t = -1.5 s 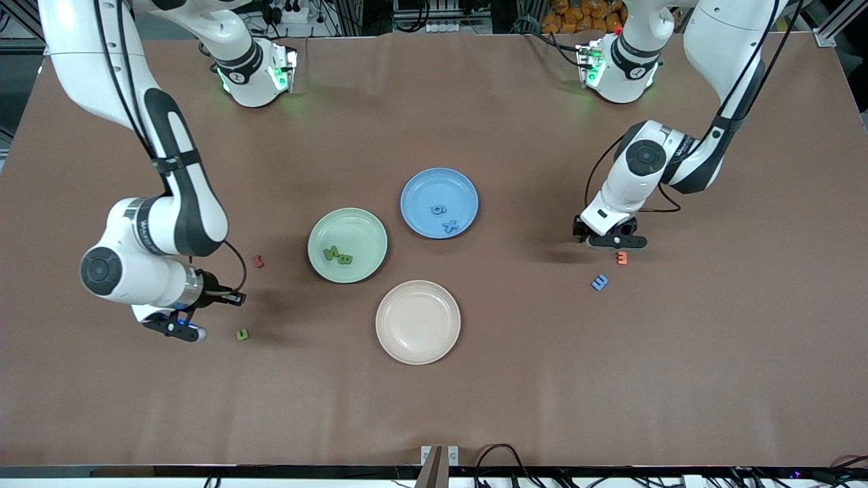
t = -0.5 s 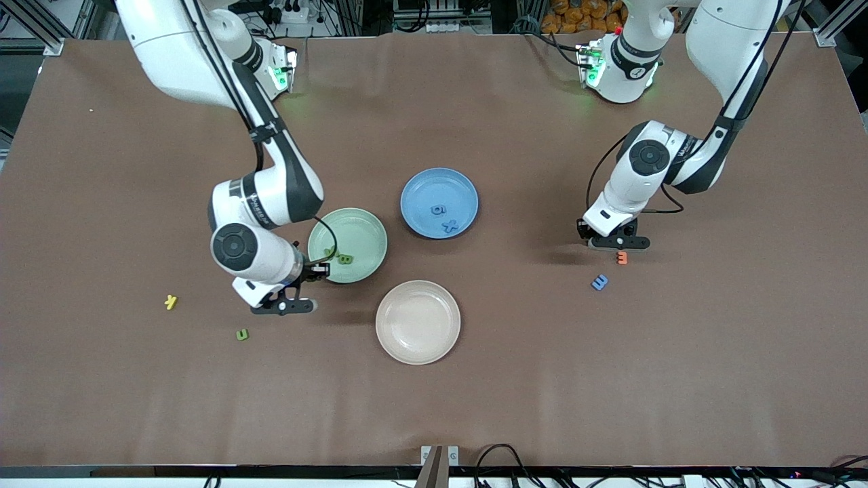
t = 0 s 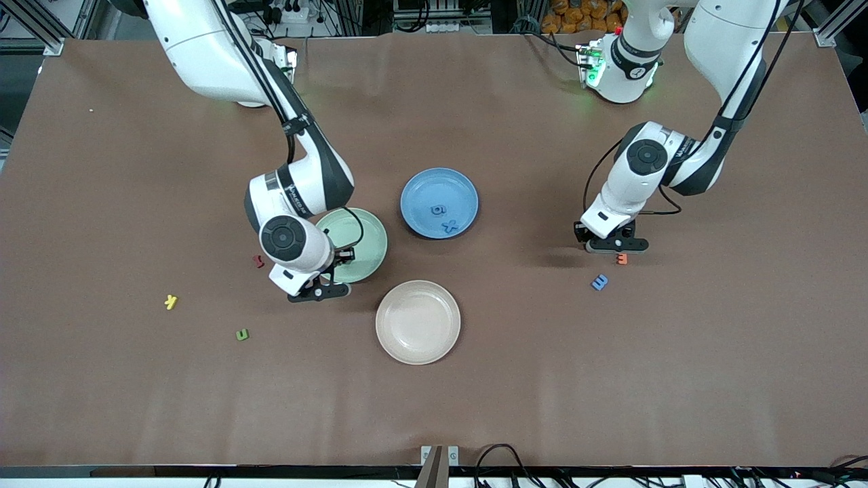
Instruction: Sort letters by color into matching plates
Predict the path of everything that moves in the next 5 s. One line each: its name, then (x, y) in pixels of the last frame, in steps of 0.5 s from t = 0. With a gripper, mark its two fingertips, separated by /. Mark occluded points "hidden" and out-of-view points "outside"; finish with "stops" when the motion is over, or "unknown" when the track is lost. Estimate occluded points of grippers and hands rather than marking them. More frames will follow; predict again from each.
rounded blue letter: hidden hidden hidden (513, 233) (478, 217) (455, 207) (446, 209) (446, 217) stops
robot's left gripper: (586, 246)/(599, 247) (567, 246)/(580, 246) (532, 240)/(545, 240) (505, 234)/(519, 234) (467, 215)/(480, 216) (445, 205)/(458, 207) (435, 206)/(451, 207) (426, 205)/(460, 206) (438, 216)/(473, 217) (476, 238)/(511, 242) (502, 245)/(537, 254)
robot's right gripper: (328, 262)/(338, 261) (335, 257)/(350, 255) (322, 261)/(358, 255) (285, 279)/(322, 278) (241, 300)/(280, 296) (211, 335)/(249, 317) (208, 349)/(247, 330) (222, 337)/(258, 319) (216, 335)/(252, 318) (217, 333)/(253, 317) (222, 331)/(257, 315)

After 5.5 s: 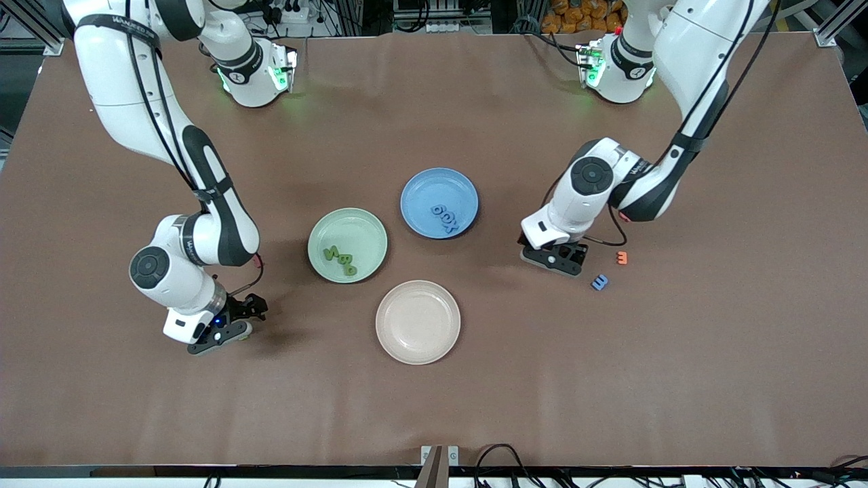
robot's left gripper: (529, 252)/(563, 265) (556, 258)/(589, 274) (577, 265)/(610, 283) (581, 266)/(613, 284) (582, 268)/(613, 285) (585, 270)/(610, 284) (586, 272)/(608, 284) (587, 274)/(606, 284) (589, 276)/(601, 282) stops
robot's right gripper: (228, 333)/(262, 318) (229, 336)/(263, 321) (229, 336)/(263, 322) (234, 337)/(260, 326) (234, 339)/(255, 330) (228, 340)/(249, 331) stops

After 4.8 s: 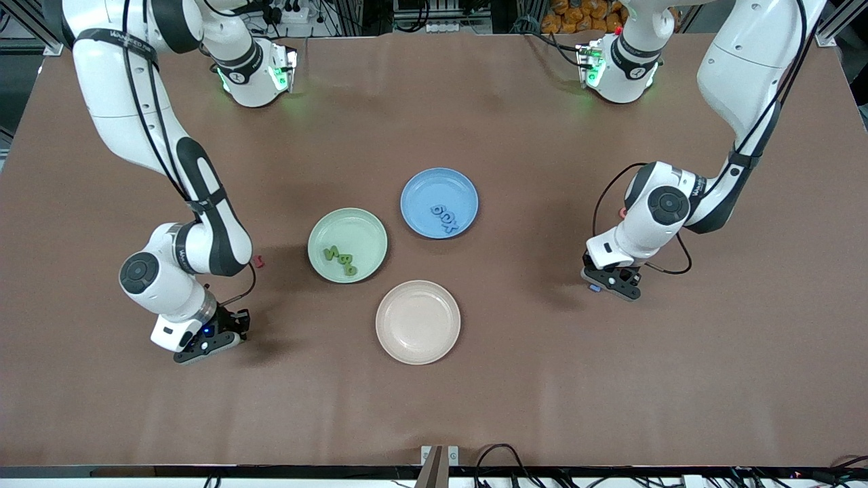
blue letter E: (597, 285) hidden hidden hidden hidden hidden hidden hidden hidden hidden (433, 190)
robot's left gripper: (593, 279)/(602, 284) (570, 278)/(580, 282) (527, 266)/(537, 270) (480, 242)/(490, 246) (448, 212)/(458, 214) (433, 194)/(443, 195) (427, 184)/(436, 184) (422, 182)/(447, 181) (421, 188)/(455, 186) (445, 206)/(481, 207) (493, 217)/(532, 221)
robot's right gripper: (234, 341)/(244, 337) (233, 333)/(242, 329) (235, 314)/(245, 311) (273, 294)/(283, 293) (307, 280)/(316, 280) (320, 263)/(330, 263) (332, 253)/(345, 253) (317, 253)/(352, 254) (272, 276)/(307, 275) (199, 296)/(238, 294) (147, 304)/(188, 304)

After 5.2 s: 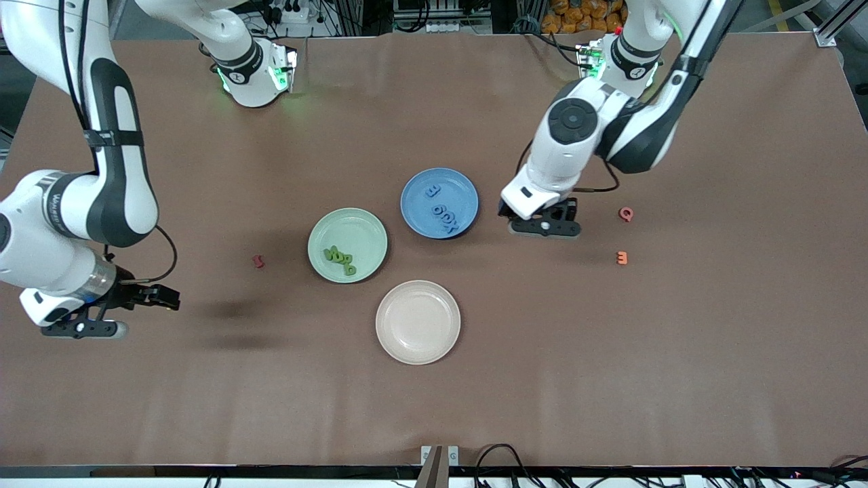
robot's left gripper: (512, 222)/(552, 225) (565, 236)/(608, 240) (612, 234)/(658, 238) (657, 218)/(708, 219) (705, 179)/(766, 178) (730, 164)/(793, 162) (741, 171)/(804, 168) (739, 175)/(801, 173) (729, 190)/(788, 188) (722, 188)/(780, 186) (721, 179)/(779, 177)
robot's right gripper: (134, 306)/(176, 306) (103, 295)/(148, 294) (84, 273)/(131, 275) (58, 230)/(108, 231) (47, 197)/(96, 197) (49, 185)/(102, 189) (54, 199)/(107, 206) stops

